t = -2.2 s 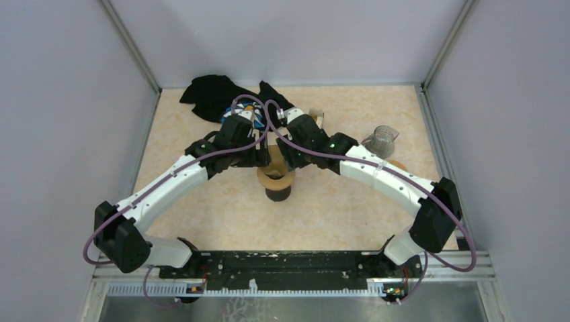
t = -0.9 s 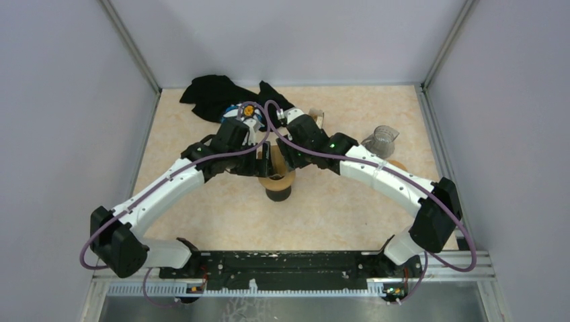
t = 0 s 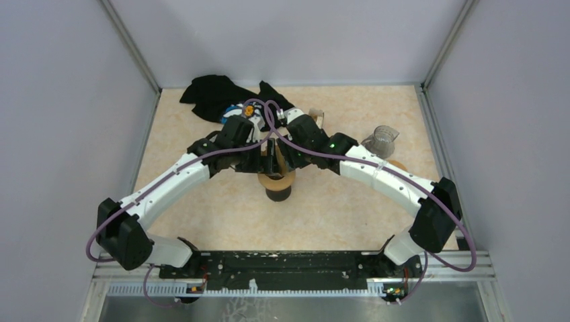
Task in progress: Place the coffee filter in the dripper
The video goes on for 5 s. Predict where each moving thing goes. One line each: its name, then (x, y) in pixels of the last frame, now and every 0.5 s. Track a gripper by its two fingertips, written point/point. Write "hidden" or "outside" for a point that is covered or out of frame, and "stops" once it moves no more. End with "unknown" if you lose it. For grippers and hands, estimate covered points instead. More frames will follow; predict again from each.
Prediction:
robot's left gripper: (258, 169)/(280, 170) (255, 172)/(277, 174) (254, 172)/(277, 174) (246, 163)/(270, 163) (243, 165)/(266, 165) (243, 166)/(266, 166) (243, 167)/(266, 166) (241, 164)/(265, 164) (235, 157)/(260, 156) (219, 164)/(243, 162) (204, 158)/(230, 154)
robot's right gripper: (286, 162)/(300, 155) (286, 162)/(300, 155) (286, 162)/(300, 155) (286, 161)/(300, 154) (286, 162)/(300, 155) (285, 163)/(299, 156) (282, 153)/(299, 146) (282, 158)/(298, 150) (289, 154)/(306, 145) (302, 179)/(318, 167) (297, 195)/(309, 180)

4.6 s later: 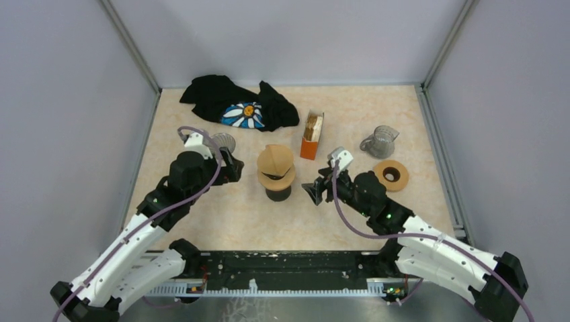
brown paper coffee filter: (276, 161) (276, 161) (276, 161) (274, 158) (269, 151) (264, 142) stops
dark carafe with wood-collared dripper: (277, 179) (277, 179) (277, 179) (275, 176) (272, 170) (267, 161) stops
robot's left gripper: (217, 165)/(242, 162) (201, 155)/(228, 151) (184, 147)/(212, 142) (179, 147)/(208, 142) (178, 147)/(206, 142) (175, 148)/(203, 141) stops
robot's right gripper: (303, 183)/(318, 170) (296, 195)/(308, 180) (284, 198)/(294, 184) (276, 187)/(286, 175) (270, 177)/(280, 168) (265, 168)/(276, 160) (275, 178)/(288, 168) (294, 164)/(313, 157) (334, 146)/(356, 148) (360, 134)/(381, 142) (366, 129)/(380, 140)

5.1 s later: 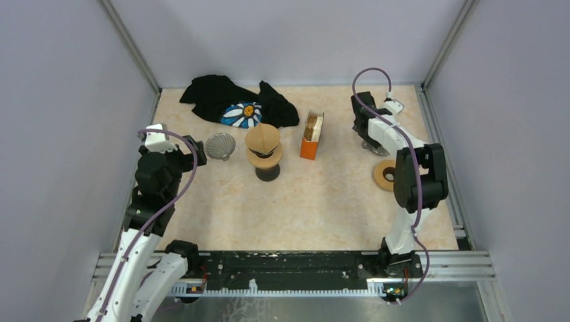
glass pitcher with handle: (381, 142) (381, 142) (379, 141) (363, 140) (331, 162) (304, 184) (301, 196) (300, 201) stops
robot's right gripper: (366, 133)/(379, 143) (371, 142)/(376, 147) (373, 149)/(375, 150) (362, 151)/(365, 152) (336, 173)/(339, 173) (313, 195)/(316, 194) (309, 210)/(312, 208) (309, 213)/(313, 210) (307, 204)/(321, 196) (330, 180)/(348, 178) (369, 164)/(390, 173)

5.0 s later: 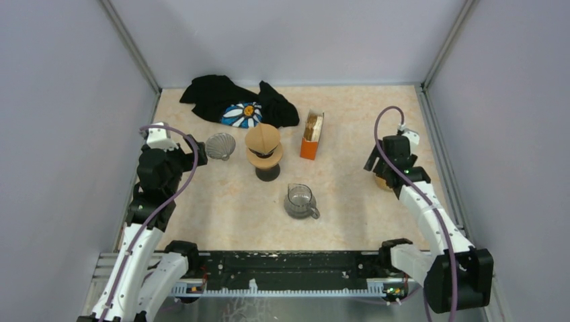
wooden ring holder: (391, 175) (391, 175) (390, 175) (390, 175) (387, 174) (373, 171) (348, 167) (321, 174) (304, 189) (300, 193) (299, 194)
robot's right gripper: (372, 164)/(392, 173) (395, 167)/(413, 182) (395, 177)/(410, 190) (394, 179)/(404, 188) (392, 178)/(401, 185) (378, 174)/(388, 179) (355, 165)/(365, 167) (328, 172)/(338, 170) (309, 184)/(319, 180) (306, 189)/(316, 185) (305, 190)/(314, 185)

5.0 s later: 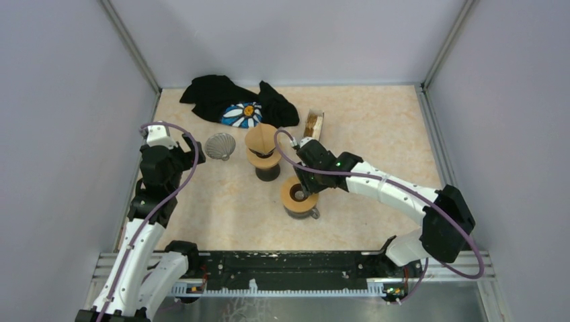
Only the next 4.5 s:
robot's left gripper: (171, 151)/(198, 143) (172, 151)/(198, 143) (175, 152)/(201, 144) (187, 154)/(211, 145) (188, 158)/(210, 147) (187, 159)/(209, 149) (189, 161)/(210, 151) (196, 154)/(214, 145) (205, 155)/(213, 149) (213, 152)/(214, 151)
robot's right gripper: (305, 190)/(315, 185) (304, 192)/(316, 186) (302, 187)/(319, 179) (314, 186)/(335, 178) (326, 198)/(349, 192) (319, 205)/(343, 198) (316, 203)/(340, 197) (322, 193)/(346, 189) stops

